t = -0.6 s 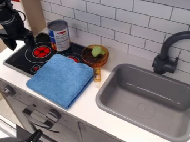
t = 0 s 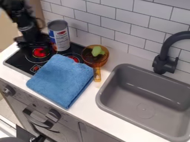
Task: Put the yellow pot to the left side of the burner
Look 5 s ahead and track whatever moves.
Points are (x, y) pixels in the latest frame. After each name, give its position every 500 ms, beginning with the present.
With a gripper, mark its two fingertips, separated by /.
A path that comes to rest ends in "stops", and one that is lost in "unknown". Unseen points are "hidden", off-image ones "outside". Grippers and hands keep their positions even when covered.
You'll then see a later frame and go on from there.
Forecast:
translucent yellow pot: (95, 58) (95, 58) (95, 58) (95, 58) (95, 58) (96, 58) (97, 58) (94, 49) (78, 45) (60, 48) (42, 51)
green toy broccoli: (98, 51) hidden hidden hidden hidden hidden hidden (98, 38) (81, 38) (64, 41) (46, 44)
black robot gripper: (28, 58)/(49, 55) (50, 63)/(70, 62) (71, 68)/(92, 68) (89, 73)/(109, 73) (91, 76)/(110, 75) (93, 76)/(108, 76) (93, 76)/(103, 76) (89, 68)/(101, 67) (70, 64)/(81, 63) (50, 66)/(60, 65) (31, 68)/(40, 67)

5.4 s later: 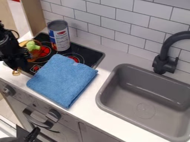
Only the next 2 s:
translucent yellow pot: (28, 53) (19, 51) (25, 46) (26, 49) (26, 49)
green toy broccoli: (32, 46) (23, 43) (29, 39) (28, 42) (27, 43)
black robot gripper: (15, 70)/(23, 68) (9, 67)/(17, 66) (16, 62)/(24, 60) (11, 61)/(24, 58) (3, 60)/(21, 58)

